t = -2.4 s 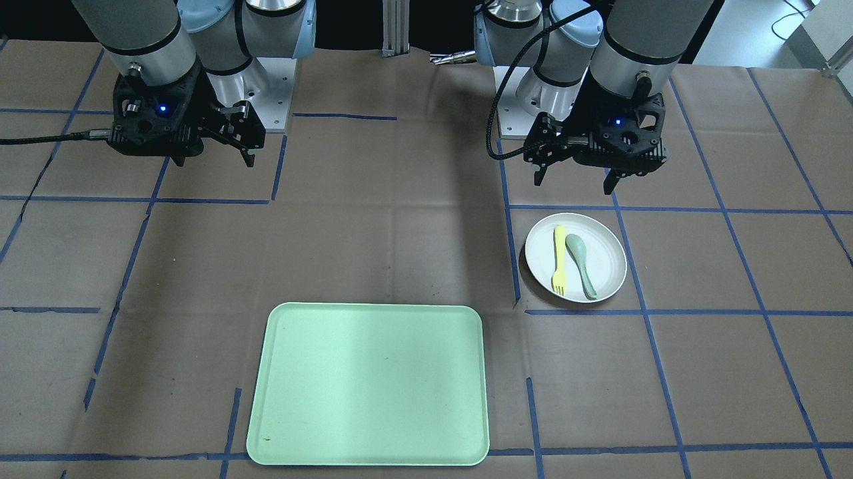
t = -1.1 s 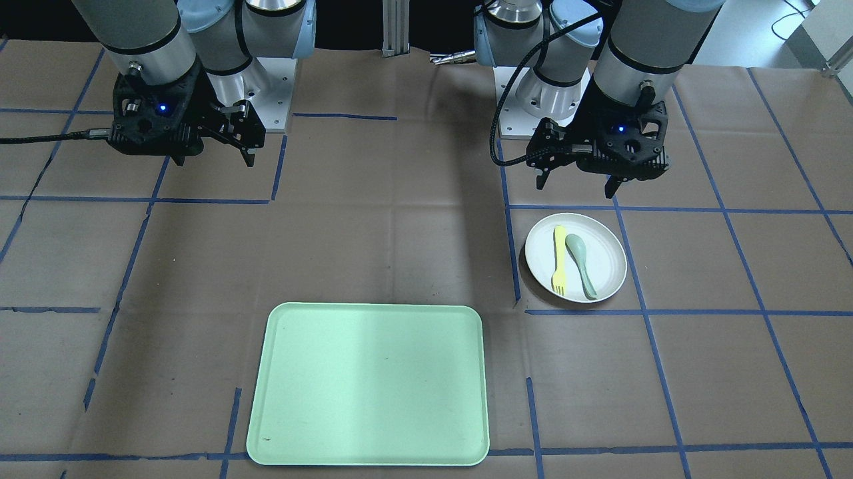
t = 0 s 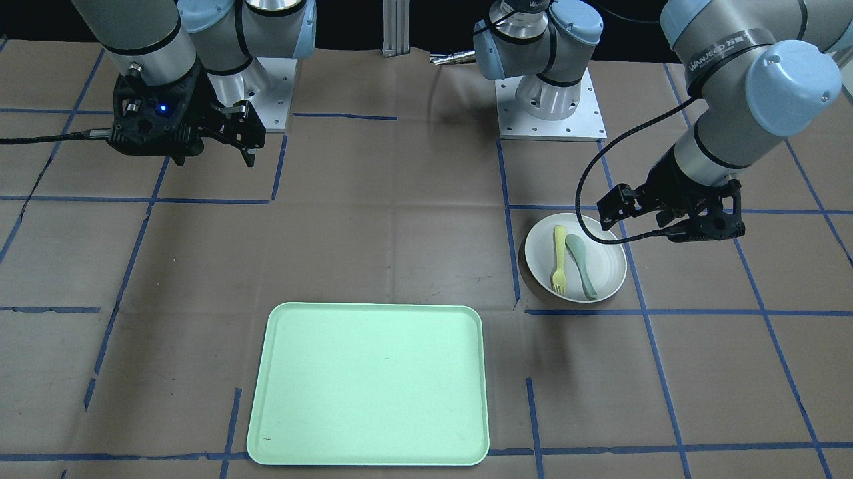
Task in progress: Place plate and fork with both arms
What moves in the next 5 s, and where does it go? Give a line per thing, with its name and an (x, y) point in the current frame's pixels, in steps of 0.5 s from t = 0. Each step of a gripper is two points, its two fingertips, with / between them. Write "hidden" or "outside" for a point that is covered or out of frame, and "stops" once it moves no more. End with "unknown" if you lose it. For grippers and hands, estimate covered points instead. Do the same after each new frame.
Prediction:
white round plate: (576, 258) (576, 258) (576, 258) (576, 258) (576, 258) (576, 258) (575, 259) (575, 259) (571, 262) (564, 268) (524, 297)
yellow plastic fork: (560, 259) (560, 259) (560, 259) (560, 259) (560, 259) (560, 260) (559, 261) (559, 262) (556, 266) (548, 273) (507, 303)
grey-green spoon: (581, 265) (581, 265) (581, 265) (581, 265) (581, 265) (581, 265) (580, 265) (580, 266) (577, 268) (571, 274) (531, 303)
robot's left gripper: (655, 223)/(605, 226) (654, 246)/(609, 248) (635, 265)/(594, 261) (639, 282)/(600, 275) (645, 284)/(607, 275) (638, 275)/(603, 266) (625, 270)/(604, 265) (618, 267)/(610, 265) (618, 265)/(617, 264) (611, 269)/(610, 268) (584, 289)/(583, 288)

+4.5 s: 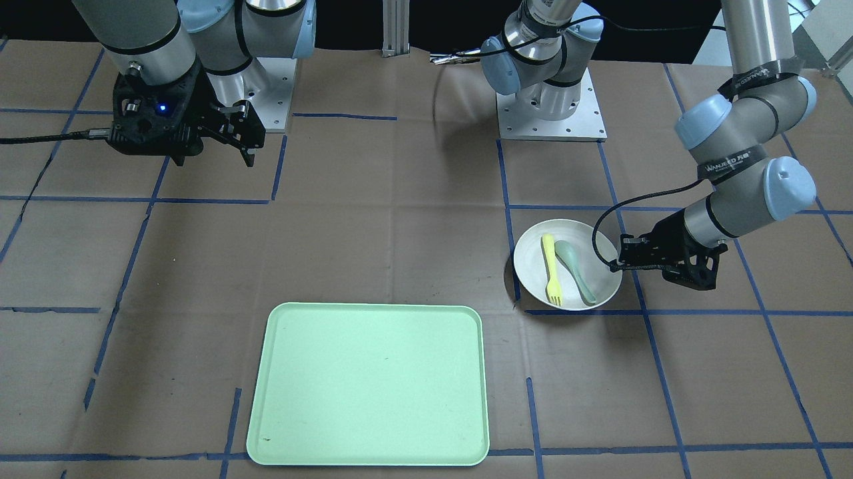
white round plate: (568, 265) (528, 294) (488, 324) (452, 348) (419, 368) (387, 389) stops
yellow plastic fork: (552, 270) (511, 300) (470, 330) (434, 354) (402, 373) (371, 393) stops
grey-green spoon: (574, 271) (535, 300) (495, 329) (461, 353) (430, 372) (399, 391) stops
robot's left gripper: (612, 268)/(611, 267) (588, 286)/(586, 285) (548, 319)/(546, 319) (488, 366)/(486, 366) (446, 385)/(444, 385) (440, 391)/(438, 391) (445, 389)/(432, 386) (479, 355)/(435, 347) (550, 243)/(493, 234) (604, 156)/(546, 152) (616, 150)/(558, 145)

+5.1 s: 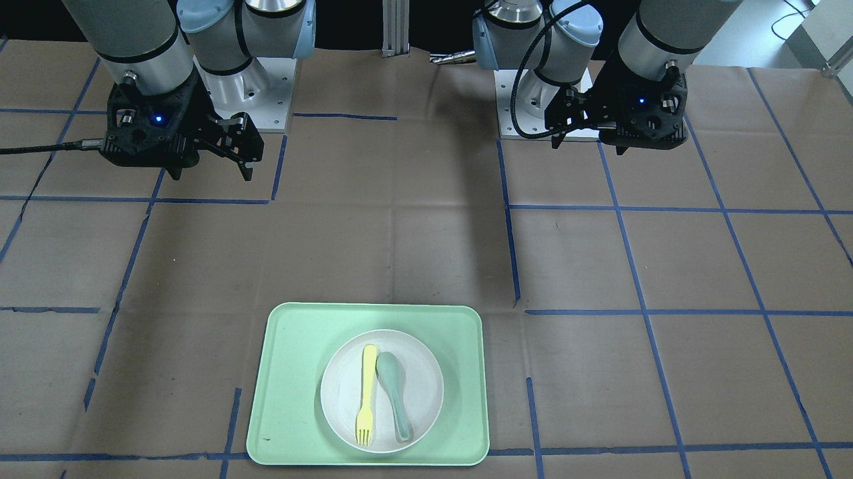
robot's left gripper: (613, 150)/(554, 144) (568, 148)/(510, 136) (568, 148)/(511, 137) (581, 152)/(524, 143) (581, 153)/(523, 142) (580, 153)/(522, 142) (581, 159)/(523, 150) (588, 171)/(527, 162) stops
robot's right gripper: (247, 178)/(183, 177) (257, 207)/(190, 207) (308, 268)/(241, 267) (366, 323)/(301, 322) (381, 348)/(320, 347) (381, 373)/(332, 371) (372, 387)/(346, 386) (372, 388)/(350, 387) (374, 388)/(352, 387) (377, 386)/(355, 385) (373, 386)/(361, 386)

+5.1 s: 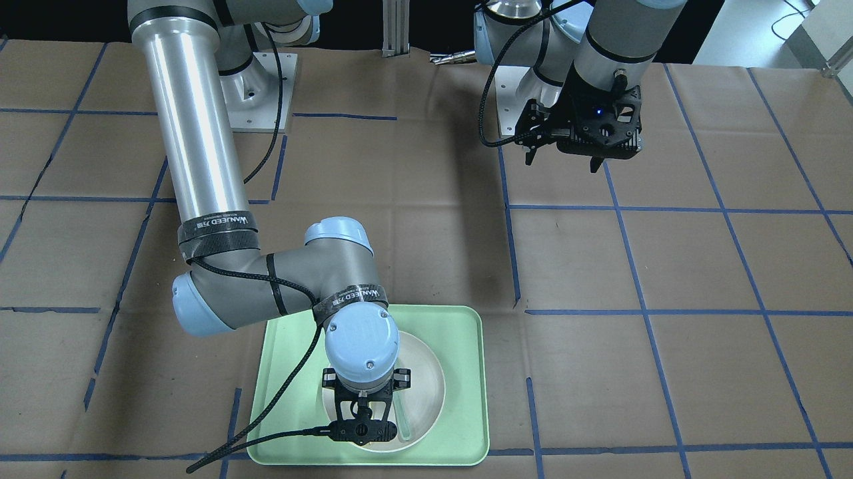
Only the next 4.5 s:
yellow plastic fork: (367, 395) (356, 394) (345, 393) (334, 393) (315, 393) (297, 394) (289, 394) stops
robot's left gripper: (589, 169)/(530, 162) (591, 169)/(532, 162) (598, 170)/(539, 164) (603, 169)/(542, 163) (604, 165)/(542, 159) (597, 162)/(535, 154) (593, 158)/(530, 150) stops
robot's right gripper: (372, 387)/(361, 386) (371, 388)/(361, 388) (370, 382)/(361, 382) (341, 380)/(331, 380) (302, 379)/(292, 379) (296, 383)/(286, 382) (298, 383)/(255, 380) (274, 337)/(211, 334) (246, 249)/(178, 245) (237, 182)/(171, 178)

